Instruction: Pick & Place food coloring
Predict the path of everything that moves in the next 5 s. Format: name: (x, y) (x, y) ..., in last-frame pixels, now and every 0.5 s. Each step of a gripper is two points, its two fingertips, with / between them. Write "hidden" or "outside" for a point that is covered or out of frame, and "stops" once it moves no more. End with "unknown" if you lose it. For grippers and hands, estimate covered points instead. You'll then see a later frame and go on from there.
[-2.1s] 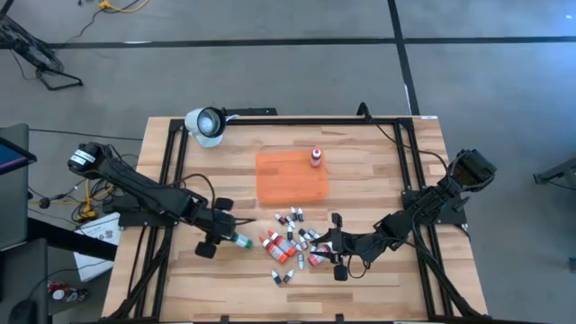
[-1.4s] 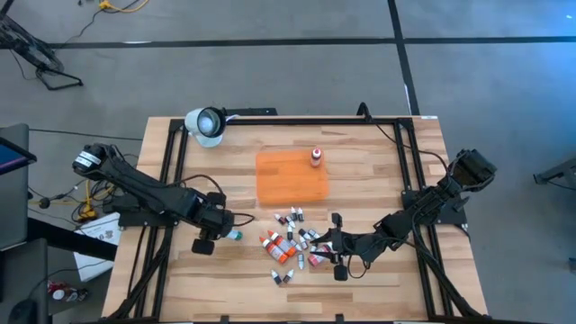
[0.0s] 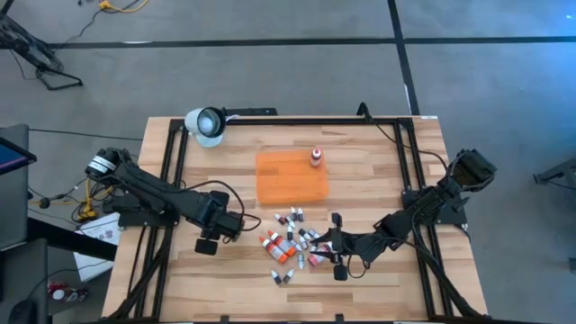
robot's left gripper: (218, 222)/(216, 230) (204, 217)/(203, 225) (198, 219)/(198, 227) (200, 221)/(199, 228) (200, 221)/(199, 228) (200, 218)/(200, 228) (206, 210)/(205, 220) (206, 212)/(206, 223) (209, 217)/(208, 227) (214, 219)/(214, 228) (217, 218)/(216, 228)

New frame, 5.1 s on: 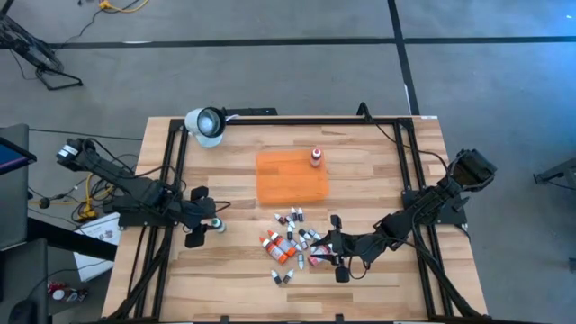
green food coloring bottle: (218, 225) (219, 224) (219, 222) (226, 220) (240, 192) (249, 178) (257, 165) (262, 156) (261, 155) (264, 154) (273, 154)
robot's left gripper: (217, 218)/(216, 228) (218, 217)/(217, 225) (218, 216)/(218, 224) (226, 214)/(225, 222) (237, 186)/(238, 193) (256, 162)/(258, 169) (264, 153)/(265, 159) (259, 151)/(262, 157) (260, 149)/(262, 155) (264, 150)/(266, 156) (273, 151)/(275, 157)

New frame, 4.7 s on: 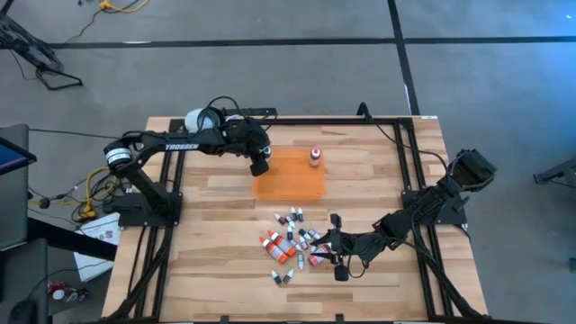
green food coloring bottle: (265, 153) (277, 155) (288, 154) (296, 156) stops
robot's left gripper: (267, 151)/(269, 156) (278, 148)/(280, 154) (287, 149)/(288, 154) (295, 148)/(296, 154) (297, 149)/(298, 155) (298, 149)/(300, 155) (299, 151)/(300, 157) (299, 151)/(301, 157) (298, 149)/(301, 159) (295, 144)/(297, 155) (259, 178)/(256, 190)

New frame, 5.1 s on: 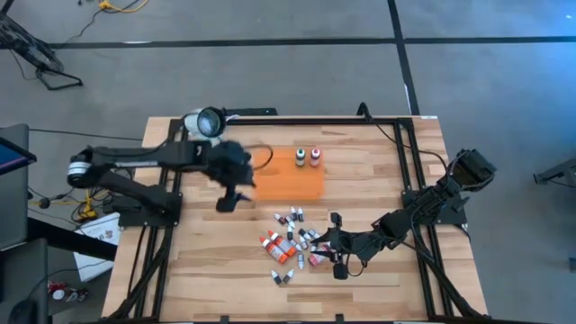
pink food coloring bottle: (320, 256) (320, 256) (320, 256) (320, 256) (319, 255) (318, 254) (318, 253) (317, 249) (318, 245) (321, 240) hidden
robot's left gripper: (255, 189)/(251, 201) (249, 229)/(244, 242) stops
robot's right gripper: (311, 252)/(311, 244) (317, 256)/(317, 248) (330, 251)/(329, 243) (334, 249)/(332, 242) (331, 248)/(330, 241) (333, 250)/(332, 243) (335, 252)/(334, 245) (334, 249)/(333, 247) (337, 246)/(337, 243) (344, 239)/(343, 237) (371, 241)/(371, 238)

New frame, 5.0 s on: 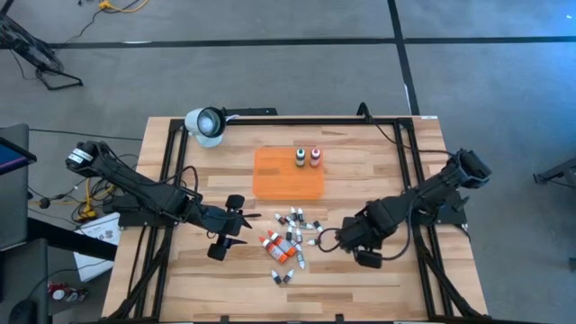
robot's right gripper: (371, 241)/(371, 238) (377, 246)/(378, 244) (364, 247)/(365, 244) (358, 249)/(358, 246) (368, 247)/(368, 245) (362, 249)/(363, 247) (361, 251)/(362, 248) (367, 251)/(368, 249) (362, 252)/(363, 249) stops

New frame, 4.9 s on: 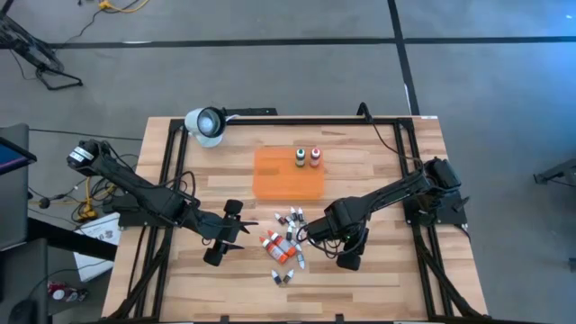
robot's left gripper: (249, 234)/(244, 247) (249, 234)/(244, 247) (249, 234)/(244, 248) (250, 233)/(245, 247) (254, 232)/(249, 246) (256, 230)/(251, 244) (256, 231)/(251, 245) (260, 235)/(255, 248) stops
robot's right gripper: (361, 253)/(362, 248) (361, 252)/(362, 247) (353, 244)/(354, 239) (347, 238)/(348, 232) (363, 261)/(365, 256) (364, 266)/(367, 260) (357, 265)/(366, 253) (356, 257)/(365, 247) (354, 253)/(361, 244) stops

